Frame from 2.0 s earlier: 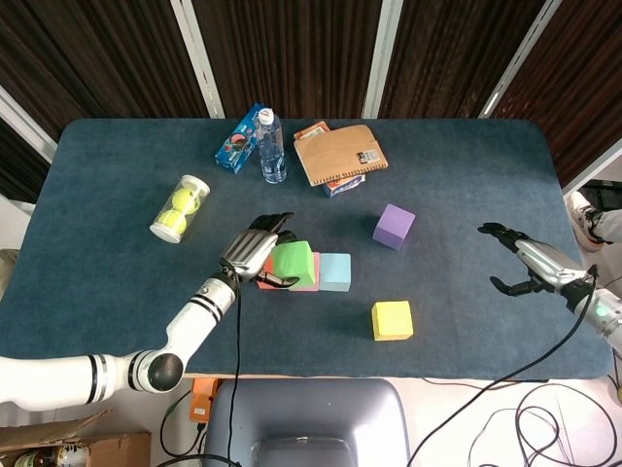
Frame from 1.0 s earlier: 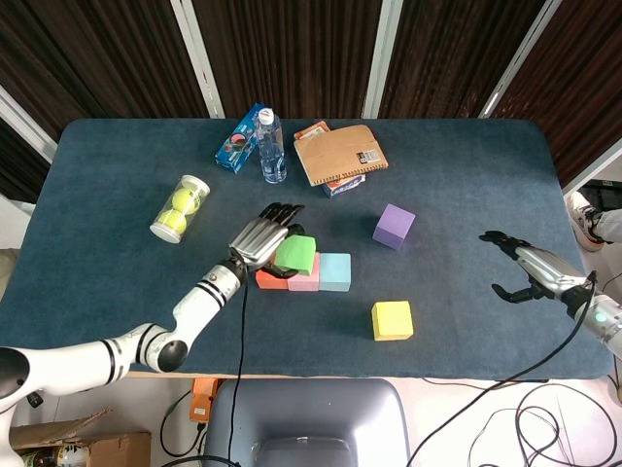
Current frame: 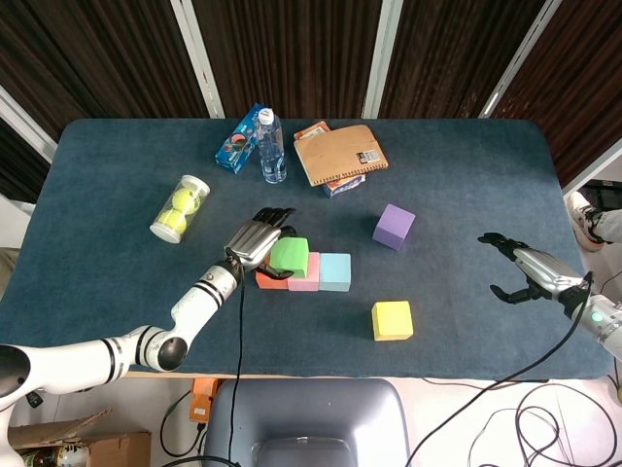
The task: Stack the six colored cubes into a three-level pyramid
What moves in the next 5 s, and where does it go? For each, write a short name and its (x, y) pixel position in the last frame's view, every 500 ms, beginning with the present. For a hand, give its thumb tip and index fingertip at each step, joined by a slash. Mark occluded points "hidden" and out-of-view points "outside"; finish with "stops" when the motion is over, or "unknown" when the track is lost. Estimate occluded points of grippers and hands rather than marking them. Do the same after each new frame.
left robot hand: (293, 272)/(294, 235) (294, 273)/(295, 236) (293, 273)/(294, 236) (293, 271)/(295, 234) (293, 270)/(297, 233) (293, 270)/(296, 233) (291, 272)/(294, 234) (290, 275)/(293, 235) (277, 278)/(286, 226) (211, 301)/(226, 239) (127, 337)/(139, 271)
right robot hand: (491, 286)/(479, 238) (492, 285)/(480, 238) (492, 286)/(480, 239) (494, 287)/(481, 240) (496, 286)/(484, 240) (496, 286)/(484, 239) (496, 286)/(484, 239) (495, 287)/(483, 241) (491, 287)/(479, 240) (460, 280)/(452, 225) (387, 271)/(382, 214)

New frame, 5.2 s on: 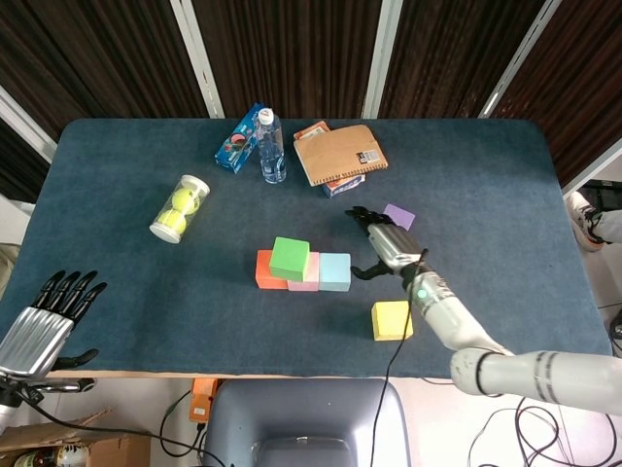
left robot hand: (97, 351)/(105, 284) (83, 353)/(88, 287) (84, 354)/(88, 288) (84, 354)/(88, 287) (84, 353)/(87, 286) stops
right robot hand: (351, 268)/(346, 212) (298, 283)/(294, 231) (303, 276)/(301, 234) (303, 276)/(301, 242) (308, 281)/(305, 224) (300, 282)/(302, 224) (295, 280)/(299, 226) (294, 276)/(297, 231) (295, 274)/(297, 234) stops

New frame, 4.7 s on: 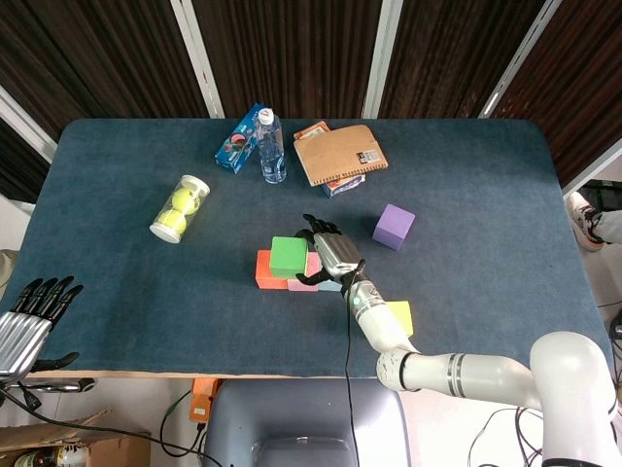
right robot hand: (296, 275)/(295, 235) (300, 275)/(299, 235) (301, 277)/(299, 237) (304, 273)/(299, 232) (306, 275)/(301, 228) (314, 275)/(309, 226) (332, 271)/(328, 219) (375, 308)/(367, 254) (411, 336)/(402, 281) (410, 337)/(402, 285) (408, 331)/(403, 290)

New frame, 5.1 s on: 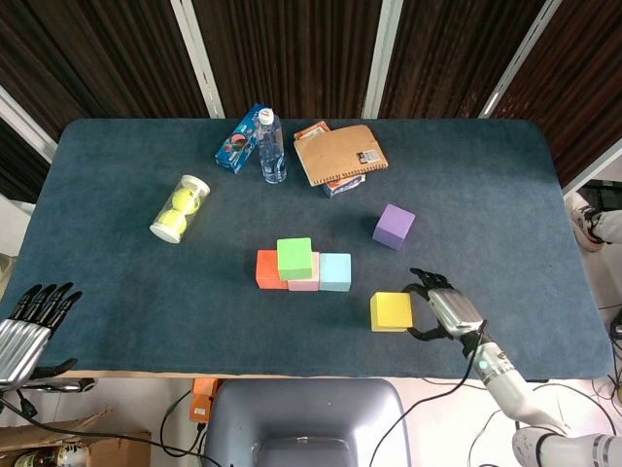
yellow cube: (391, 311) (391, 262) (354, 242) (343, 252) (336, 256) (331, 258) stops
right robot hand: (408, 329)/(403, 291) (409, 281)/(406, 240) (370, 257)/(367, 220) (359, 266)/(358, 228) (353, 269)/(351, 232) (346, 271)/(344, 234) (343, 272)/(341, 235) (342, 270)/(339, 233) (342, 271)/(338, 233) (342, 272)/(338, 233) (363, 270)/(357, 225)

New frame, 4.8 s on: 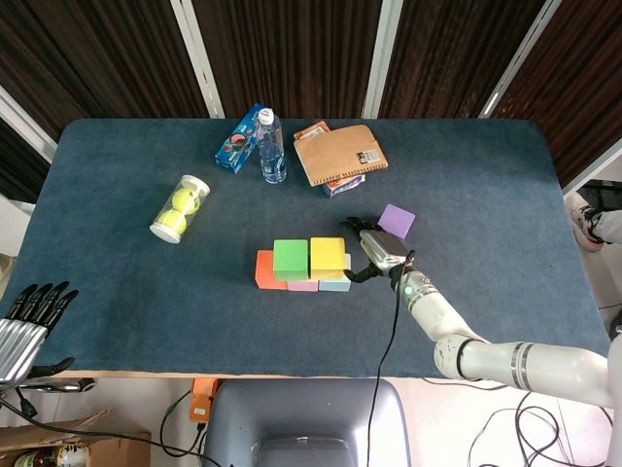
left robot hand: (74, 358)/(78, 291) (76, 358)/(80, 291) (76, 357)/(81, 290) (74, 357)/(78, 290) (74, 357)/(77, 290) (73, 357)/(77, 290) (72, 357)/(75, 290) (73, 357)/(77, 290) (93, 352)/(103, 287) (175, 347)/(202, 287) (224, 324)/(249, 262)
right robot hand: (345, 270)/(340, 224) (389, 270)/(383, 227) (379, 266)/(369, 243) (368, 270)/(358, 254) (360, 275)/(349, 260) (354, 278)/(343, 262) (353, 279)/(342, 262) (358, 279)/(347, 261) (388, 272)/(382, 237) (429, 272)/(426, 226) (448, 270)/(444, 223)

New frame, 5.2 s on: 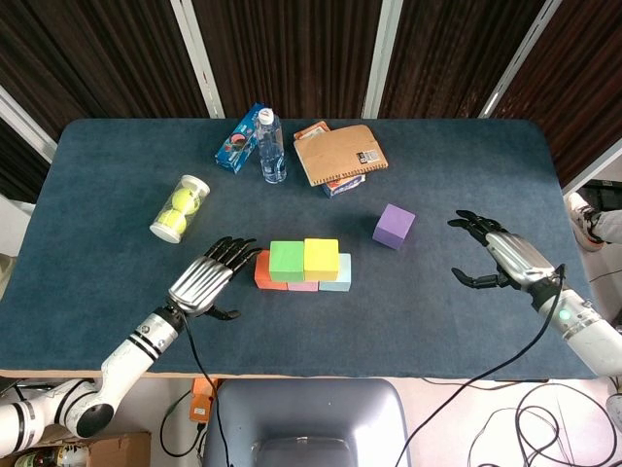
left robot hand: (239, 313)/(260, 250) (259, 299)/(276, 236) (276, 285)/(285, 233) (284, 275)/(284, 236) (284, 273)/(283, 236) (284, 272)/(283, 235) (284, 273)/(285, 235) (282, 276)/(287, 227) (238, 292)/(249, 224) (112, 336)/(111, 264) (92, 343)/(88, 271)
right robot hand: (453, 270)/(449, 223) (446, 267)/(440, 222) (451, 261)/(446, 217) (458, 261)/(453, 217) (460, 261)/(455, 218) (460, 262)/(455, 217) (461, 262)/(457, 216) (461, 262)/(457, 216) (465, 258)/(462, 209) (437, 262)/(429, 232) (398, 272)/(379, 254)

